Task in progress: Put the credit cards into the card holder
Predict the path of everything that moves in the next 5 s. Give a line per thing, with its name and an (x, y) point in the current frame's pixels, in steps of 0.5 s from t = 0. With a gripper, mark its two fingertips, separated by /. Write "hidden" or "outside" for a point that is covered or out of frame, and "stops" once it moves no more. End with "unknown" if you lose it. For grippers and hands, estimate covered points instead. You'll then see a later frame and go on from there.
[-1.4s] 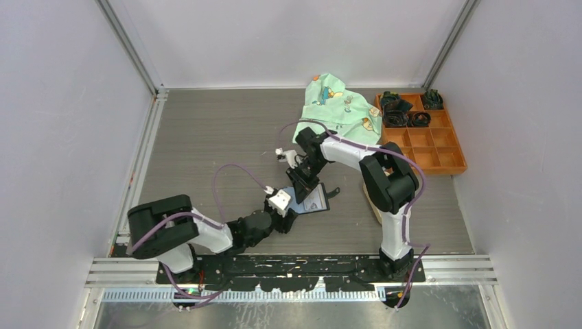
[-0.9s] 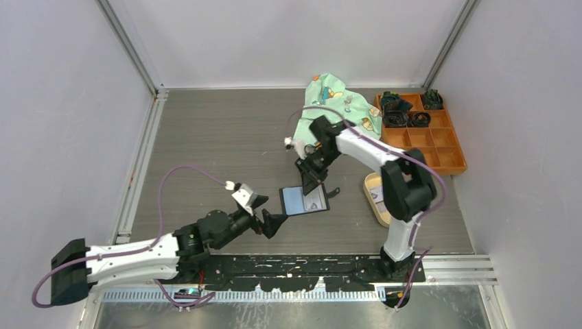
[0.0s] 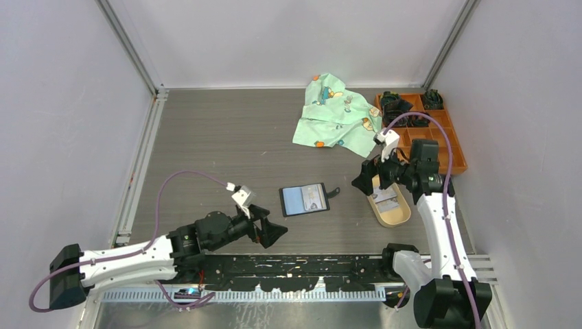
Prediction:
beige oval tray: (387, 199) (387, 199) (387, 199) (382, 201) (375, 202) (374, 203) (371, 206) (362, 208) (356, 210) (358, 206) (359, 204)
white printed credit card: (384, 194) (384, 194) (384, 194) (379, 196) (372, 197) (369, 198) (368, 201) (362, 203) (356, 204) (358, 200) (360, 199)
grey card with magnetic stripe: (387, 203) (387, 203) (387, 203) (382, 204) (376, 206) (375, 207) (372, 209) (362, 212) (355, 214) (357, 210) (358, 208)
robot's right gripper: (353, 182)/(371, 168) (361, 186)/(375, 178) (380, 191)/(384, 188) (362, 195)/(365, 192) (355, 190)/(358, 185) (376, 205)/(375, 198) (366, 217)/(364, 213) (350, 201)/(347, 192) (357, 205)/(357, 189) (357, 210)/(360, 188) (358, 204)/(360, 190)

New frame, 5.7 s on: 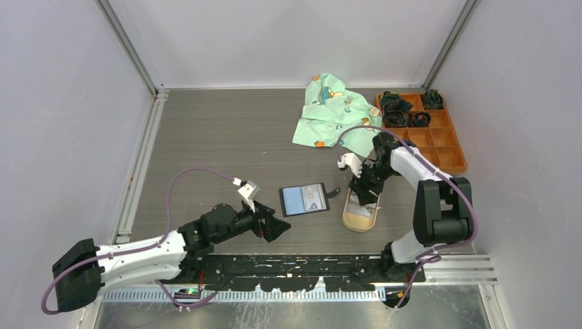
white printed credit card: (363, 199) (363, 198) (363, 197) (365, 197) (373, 196) (377, 195) (376, 195) (374, 193) stops
robot's left gripper: (275, 211)/(290, 224) (281, 214)/(294, 226) (281, 215)/(295, 227) (289, 217)/(301, 227) (307, 213)/(317, 219) (340, 203)/(351, 204) (355, 205)/(367, 200) (362, 200)/(373, 194) (369, 199)/(378, 195) (377, 197)/(380, 196) (375, 198)/(375, 197)
robot's right gripper: (360, 204)/(363, 191) (358, 203)/(363, 193) (359, 204)/(363, 195) (359, 204)/(364, 196) (367, 197)/(376, 192) (371, 194)/(382, 193) (369, 194)/(379, 193) (369, 193)/(378, 192) (369, 192)/(378, 192) (370, 191)/(378, 191) (373, 185)/(384, 183)

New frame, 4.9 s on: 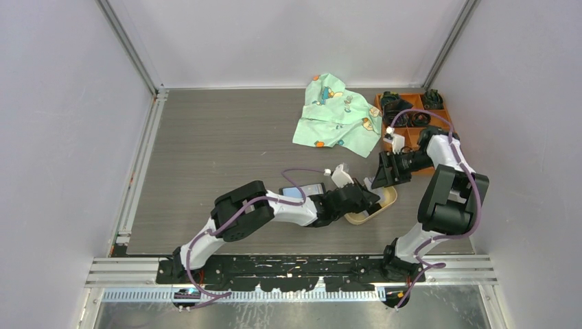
beige oval tray: (371, 202) (366, 201) (366, 201) (366, 201) (366, 201) (354, 194) (315, 162) (300, 161) (294, 162) stops
white printed credit card: (374, 190) (367, 193) (363, 193) (354, 192) (332, 197) (312, 189) (286, 171) (284, 161) (284, 154) (286, 150) (287, 146)
black credit card: (370, 203) (366, 201) (366, 201) (366, 201) (366, 201) (357, 192) (319, 161) (305, 161) (299, 161) stops
grey card with magnetic stripe: hidden hidden (361, 205) (361, 205) (361, 205) (350, 197) (310, 164) (296, 164) (290, 164) stops
robot's left gripper: (376, 197)/(377, 196) (368, 202)/(369, 201) (364, 205)/(365, 205) (353, 201)/(354, 201) (329, 207)/(330, 208) (312, 201)/(313, 201) (285, 182)/(286, 182) (279, 164)/(280, 164) (288, 161)/(289, 161) (289, 157)/(289, 157) (289, 152)/(289, 152)
robot's right gripper: (372, 187)/(383, 186) (376, 173)/(391, 167) (380, 177)/(388, 172) (374, 183)/(380, 175) (376, 183)/(377, 182) (379, 175)/(379, 174) (332, 148)/(333, 147) (314, 152)/(318, 149) (316, 137)/(327, 133) (287, 144)/(293, 142) (286, 138)/(287, 138)

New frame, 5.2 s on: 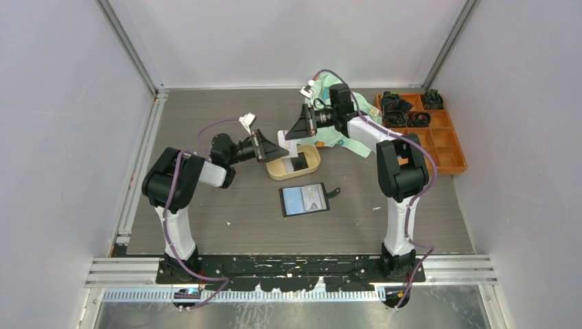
white printed credit card: (287, 144) (284, 144) (281, 144) (281, 141) (282, 144) (281, 150) (284, 157) (286, 159) (288, 160) (290, 161) (295, 161)
robot's left gripper: (289, 153)/(289, 152) (290, 150)/(290, 149) (289, 151)/(289, 150) (289, 150)/(289, 150) (290, 152)/(290, 151) (285, 164)/(285, 163) (293, 164)/(294, 163) (291, 168)/(293, 167) (291, 168)/(294, 167) (288, 167)/(293, 165) (286, 163)/(289, 161)
robot's right gripper: (285, 139)/(285, 139) (279, 142)/(279, 142) (279, 137)/(279, 137) (279, 136)/(279, 136) (281, 139)/(281, 139) (306, 132)/(314, 126) (324, 146)/(336, 138) (323, 149)/(335, 141) stops

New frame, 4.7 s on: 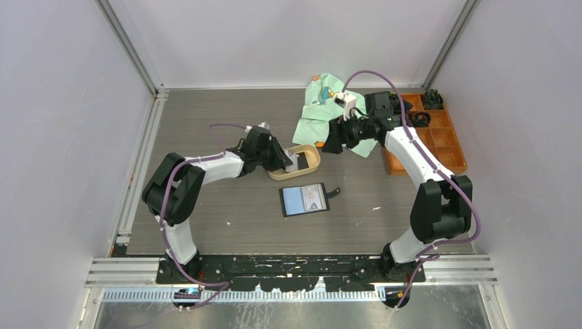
white printed credit card: (291, 162) (299, 161) stops
black credit card: (299, 161) (288, 164) (285, 163) (284, 167) (284, 172) (288, 171) (292, 176) (305, 187) (313, 197) stops
robot's left gripper: (287, 165)/(291, 162) (284, 165)/(286, 163) (282, 163)/(283, 163) (275, 161)/(276, 161) (279, 174)/(279, 174) (284, 175)/(284, 175) (286, 178)/(287, 178) (266, 195)/(276, 197) (265, 207)/(275, 206) (269, 209)/(278, 207) (272, 207)/(280, 205)
robot's right gripper: (322, 150)/(334, 142) (322, 150)/(333, 143) (322, 152)/(333, 145) (319, 167)/(326, 156) (305, 170)/(310, 159) (295, 168)/(298, 162) (294, 167)/(294, 166) (311, 177)/(312, 177) (315, 188)/(315, 188) stops

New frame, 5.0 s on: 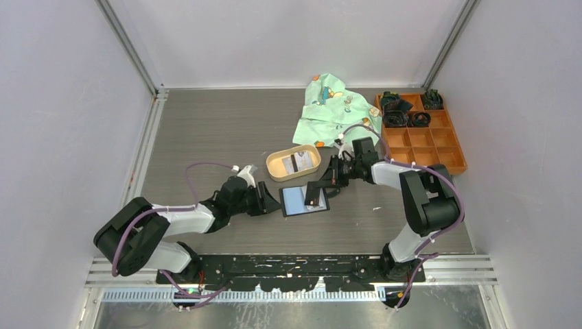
black credit card: (313, 194) (310, 196) (308, 197) (307, 199) (306, 199) (305, 199) (304, 198) (303, 199) stops
robot's right gripper: (317, 186)/(317, 186) (314, 188)/(314, 188) (312, 189)/(312, 189) (311, 192)/(311, 193) (310, 193)/(310, 193) (307, 191)/(307, 191) (307, 192)/(307, 192) (305, 192)/(305, 192) stops

